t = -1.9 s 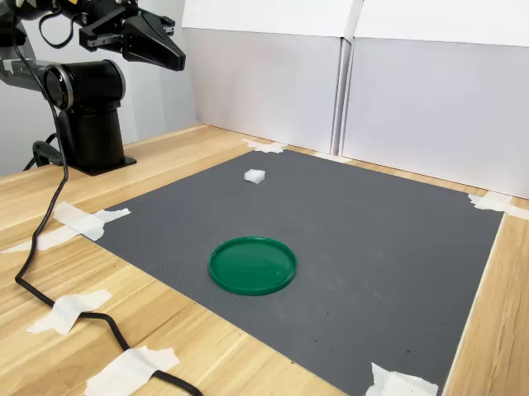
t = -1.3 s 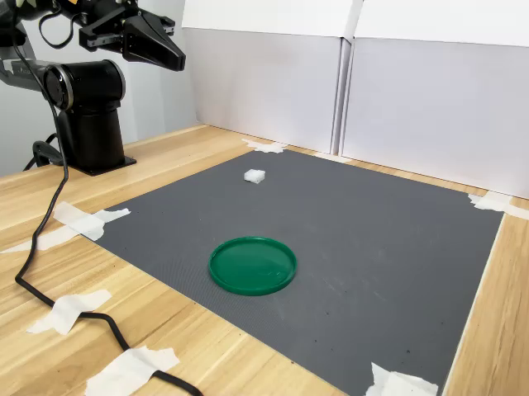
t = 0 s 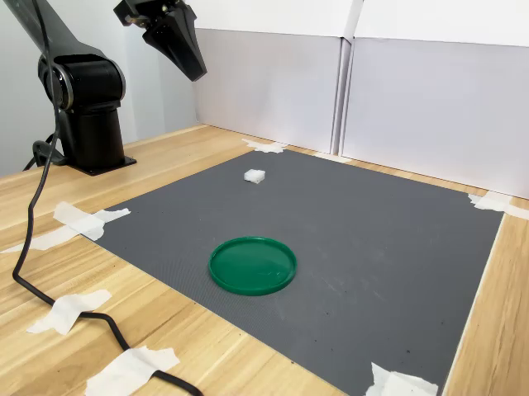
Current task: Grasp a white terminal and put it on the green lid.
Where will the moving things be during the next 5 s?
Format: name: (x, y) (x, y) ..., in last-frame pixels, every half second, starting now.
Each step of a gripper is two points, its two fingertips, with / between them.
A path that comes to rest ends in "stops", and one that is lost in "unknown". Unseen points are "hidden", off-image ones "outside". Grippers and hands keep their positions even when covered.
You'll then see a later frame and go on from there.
black robot gripper: (198, 78)/(201, 76) (217, 81)/(217, 78) (233, 96)/(216, 91) (261, 85)/(239, 80) (281, 112)/(257, 104) (268, 155)/(245, 143) (269, 172)/(246, 158) (266, 181)/(246, 166) (258, 187)/(236, 172) (274, 181)/(253, 171) (267, 180)/(250, 170)

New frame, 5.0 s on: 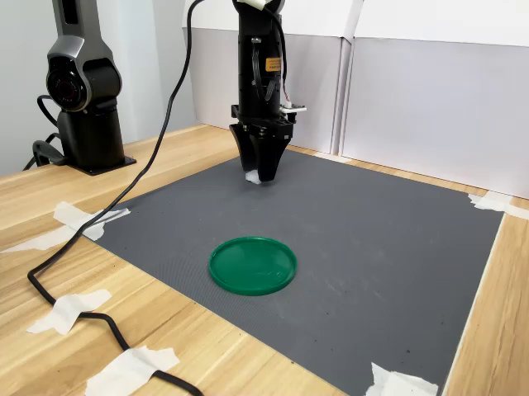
white terminal connector: (256, 177) (256, 177) (256, 177) (256, 175) (255, 172) (239, 185) (228, 201) (236, 231) (241, 252) stops
black robot gripper: (267, 180)/(250, 170) (268, 180)/(251, 170) (270, 179)/(251, 171) (268, 178)/(251, 170) (265, 177)/(251, 170) (249, 192)/(242, 182) (237, 209)/(236, 198) (245, 241)/(244, 229) (260, 240)/(257, 225) (301, 130)/(296, 124) outside

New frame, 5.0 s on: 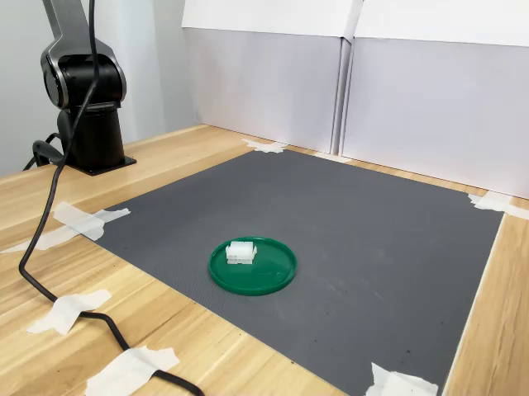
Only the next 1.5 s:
black robot gripper: outside outside (155, 73)/(160, 71) (155, 91)/(160, 88)

